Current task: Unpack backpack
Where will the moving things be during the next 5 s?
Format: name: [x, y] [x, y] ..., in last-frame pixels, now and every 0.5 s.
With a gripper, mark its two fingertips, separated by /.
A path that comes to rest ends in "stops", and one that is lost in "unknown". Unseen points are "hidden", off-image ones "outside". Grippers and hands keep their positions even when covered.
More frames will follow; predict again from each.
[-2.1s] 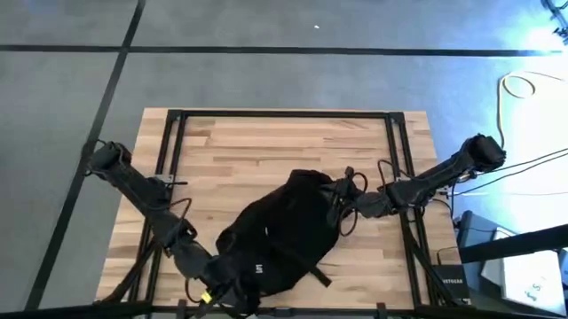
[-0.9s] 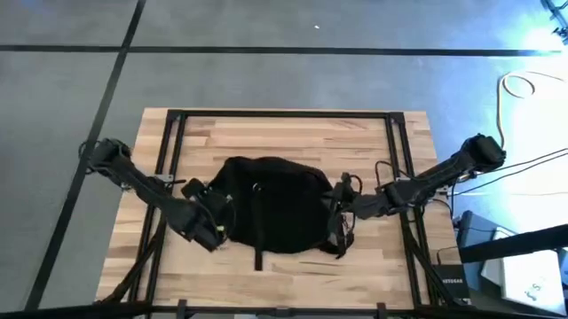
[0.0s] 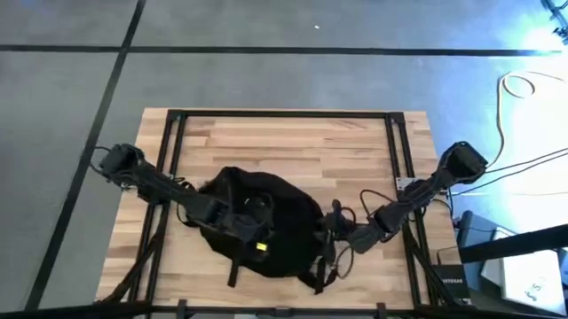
left gripper: [269, 224]/[271, 229] [273, 230]/[273, 236] [273, 230]/[273, 236] [275, 229]/[275, 234] [276, 226]/[276, 231] [278, 223]/[278, 228] [277, 225]/[277, 230] [276, 234]/[275, 239] [280, 237]/[279, 242] [280, 233]/[279, 238] [283, 226]/[281, 231]
right gripper: [312, 228]/[312, 234] [314, 227]/[313, 237] [301, 231]/[304, 242] [297, 235]/[301, 244] [297, 239]/[300, 246] [298, 243]/[301, 248] [301, 246]/[303, 250] [302, 241]/[304, 245] [294, 222]/[296, 227] [294, 216]/[296, 221] [301, 222]/[303, 226]

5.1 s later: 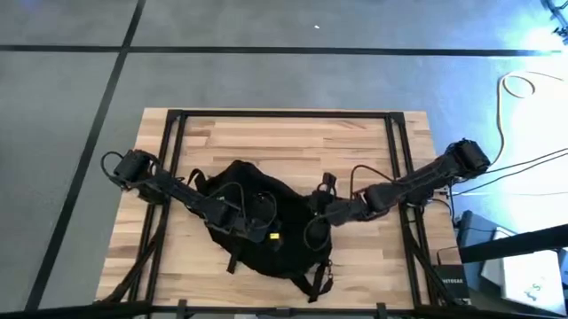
left gripper: [283, 225]/[281, 229] [285, 218]/[283, 222] [285, 205]/[284, 209] [285, 205]/[284, 210] [286, 206]/[285, 211] [286, 208]/[284, 219] [285, 214]/[281, 228] [284, 214]/[280, 228] [283, 223]/[280, 237] [285, 235]/[283, 249] [291, 237]/[286, 252]

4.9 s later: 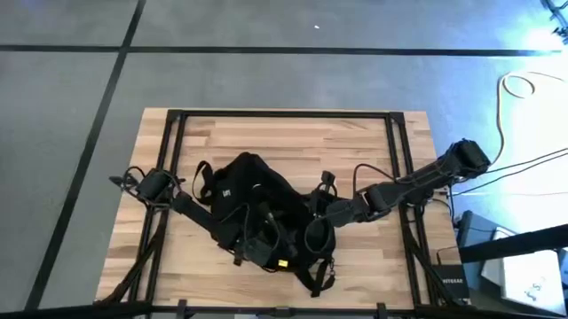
left gripper: [291, 237]/[286, 252] [291, 237]/[286, 252] [291, 237]/[286, 252] [291, 240]/[287, 249] [291, 242]/[288, 247] [294, 239]/[292, 243] [292, 235]/[288, 245] [292, 234]/[288, 245] [291, 235]/[286, 247] [293, 233]/[289, 243] [294, 231]/[291, 238]

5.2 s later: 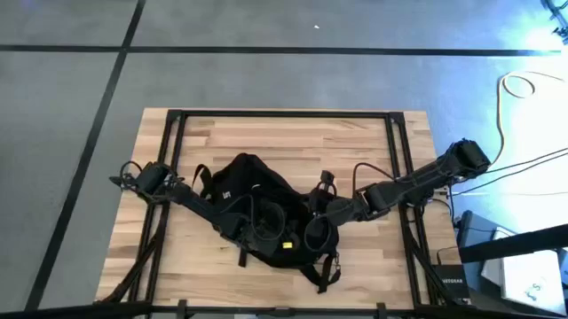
black backpack: [271, 214] [271, 214] [270, 213] [267, 211] [262, 207] [258, 203] stops
left gripper: [295, 229]/[292, 236] [294, 229]/[293, 233] [293, 229]/[292, 233] [282, 223]/[281, 227] [263, 215]/[262, 218] [246, 208]/[246, 211] [245, 206]/[245, 210] [244, 205]/[244, 209] stops
right gripper: [304, 224]/[305, 228] [304, 224]/[305, 228] [304, 224]/[305, 228] [302, 224]/[304, 227] [300, 222]/[302, 226] [298, 219]/[300, 225] [295, 216]/[298, 228] [290, 222]/[293, 236] [285, 228]/[288, 242] stops

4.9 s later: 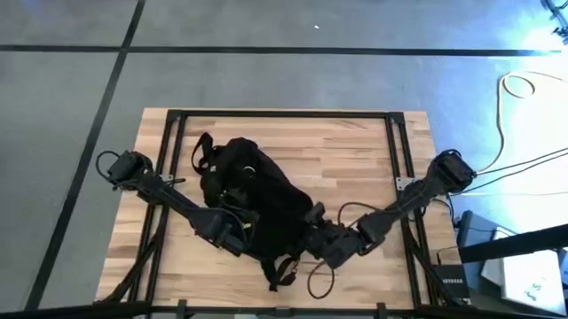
black backpack: [254, 201] [254, 200] [254, 201] [255, 205] [261, 209] [266, 210] [271, 211] [276, 213] [282, 218] stops
left gripper: [240, 207]/[240, 211] [240, 207]/[240, 211] [240, 208]/[240, 212] [240, 209]/[240, 212] [243, 206]/[243, 209] [246, 203]/[246, 207] [248, 201]/[248, 205] [256, 202]/[256, 206] [263, 203]/[263, 208] [271, 206]/[270, 210] [281, 209]/[280, 213]
right gripper: [288, 229]/[285, 243] [290, 232]/[288, 241] [290, 232]/[288, 237] [290, 237]/[289, 241] [296, 243]/[295, 247] [304, 245]/[303, 249] [311, 246]/[311, 250] [318, 248]/[317, 251] [324, 250]/[323, 254] stops

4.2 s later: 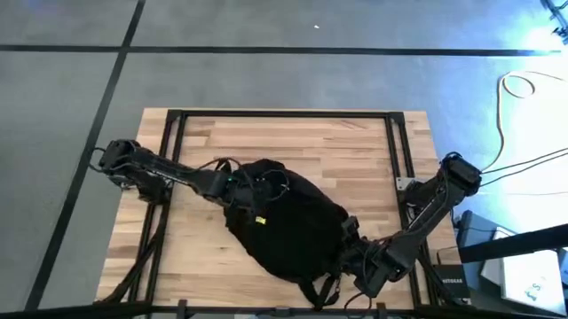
black backpack: [284, 220] [285, 219] [285, 219] [286, 219] [286, 214] [293, 167] [311, 130] [299, 157] [289, 178] [282, 201] [282, 201]
left gripper: [265, 204]/[265, 208] [276, 207]/[275, 211] [286, 211]/[284, 214] [295, 214]/[293, 217] [294, 210]/[291, 212] [284, 168]/[282, 171] [286, 139]/[284, 141] [285, 168]/[283, 170] [283, 213]/[281, 215] [279, 236]/[277, 239] [279, 236]/[278, 239]
right gripper: [326, 252]/[325, 255] [326, 252]/[325, 256] [326, 252]/[325, 256] [326, 252]/[325, 256] [326, 248]/[326, 252] [325, 210]/[324, 214] [338, 164]/[337, 167] [333, 171]/[332, 175] [334, 197]/[333, 200] [336, 223]/[335, 226] [324, 241]/[323, 245]

